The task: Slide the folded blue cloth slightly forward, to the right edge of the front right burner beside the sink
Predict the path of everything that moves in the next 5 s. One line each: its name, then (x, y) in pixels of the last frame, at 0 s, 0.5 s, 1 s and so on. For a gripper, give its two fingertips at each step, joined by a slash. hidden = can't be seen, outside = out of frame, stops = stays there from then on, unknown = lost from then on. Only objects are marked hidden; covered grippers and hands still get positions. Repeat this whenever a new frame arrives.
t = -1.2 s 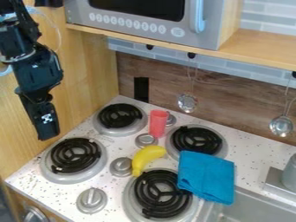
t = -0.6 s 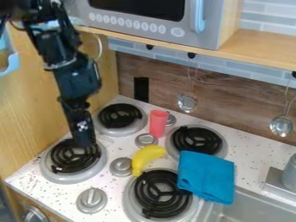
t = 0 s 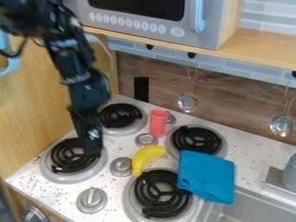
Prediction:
folded blue cloth: (206, 177) (206, 177) (206, 177) (206, 178) (205, 179) (203, 185) (195, 199) (187, 209) (185, 212) (186, 210) (192, 201)
black robot gripper: (85, 146)/(89, 155) (151, 155)/(166, 173) (184, 165)/(203, 188) (184, 170)/(204, 192) (185, 174)/(204, 196) (182, 184)/(202, 208) (174, 203)/(194, 220) (164, 218)/(185, 220) (160, 217)/(181, 220) (163, 203)/(183, 220) (172, 186)/(192, 207)

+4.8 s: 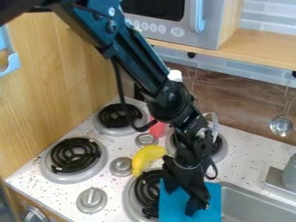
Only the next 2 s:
folded blue cloth: (190, 205) (195, 195) (198, 190) stops
black robot gripper: (169, 193)/(189, 215) (177, 176)/(197, 196) (183, 155)/(202, 174) (179, 150)/(197, 168) (172, 161)/(191, 180)

